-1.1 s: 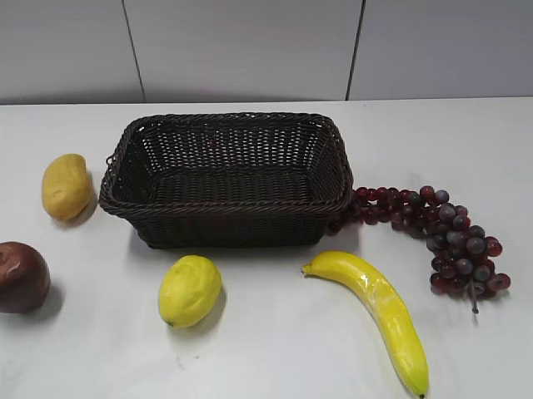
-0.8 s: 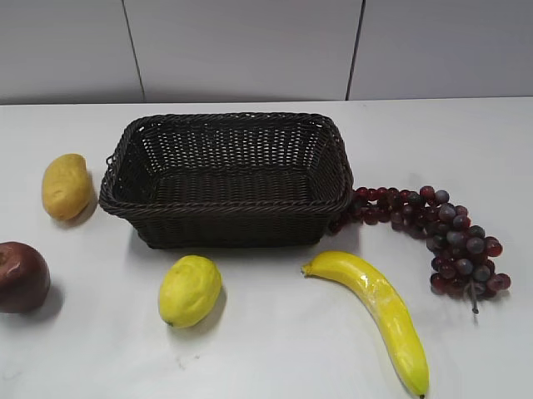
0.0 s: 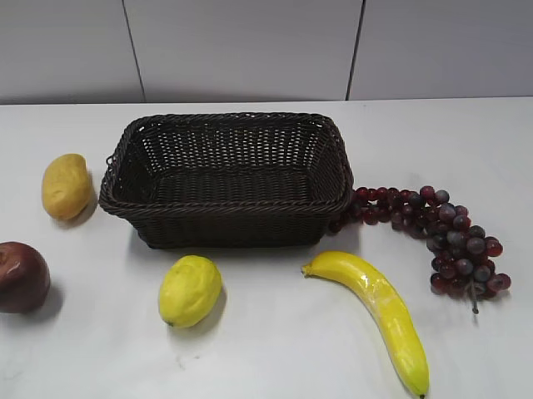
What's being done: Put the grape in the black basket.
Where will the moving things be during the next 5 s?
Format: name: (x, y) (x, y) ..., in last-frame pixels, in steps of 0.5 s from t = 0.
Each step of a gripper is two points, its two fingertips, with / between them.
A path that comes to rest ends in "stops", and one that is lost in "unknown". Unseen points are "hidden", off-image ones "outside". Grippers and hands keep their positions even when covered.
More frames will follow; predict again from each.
bunch of dark red grapes: (438, 230) (438, 230) (438, 230) (438, 230) (440, 224) (452, 151) (416, 42) (316, 59) (257, 144) (243, 172) (243, 172)
black robot gripper: outside (522, 236)/(530, 223) (468, 217)/(486, 205) (433, 236)/(460, 218) (431, 241)/(459, 217) (444, 160)/(469, 139) (454, 70)/(478, 50) outside (247, 133)/(272, 118) (262, 117)/(284, 102) (302, 55)/(316, 38)

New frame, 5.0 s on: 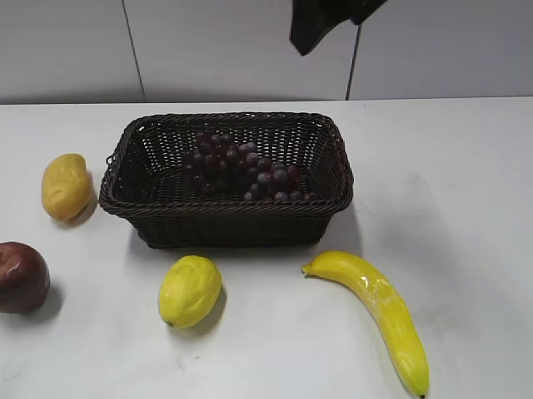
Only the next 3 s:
black robot gripper: (302, 55)/(316, 38) outside (501, 141)/(512, 126) outside outside outside outside

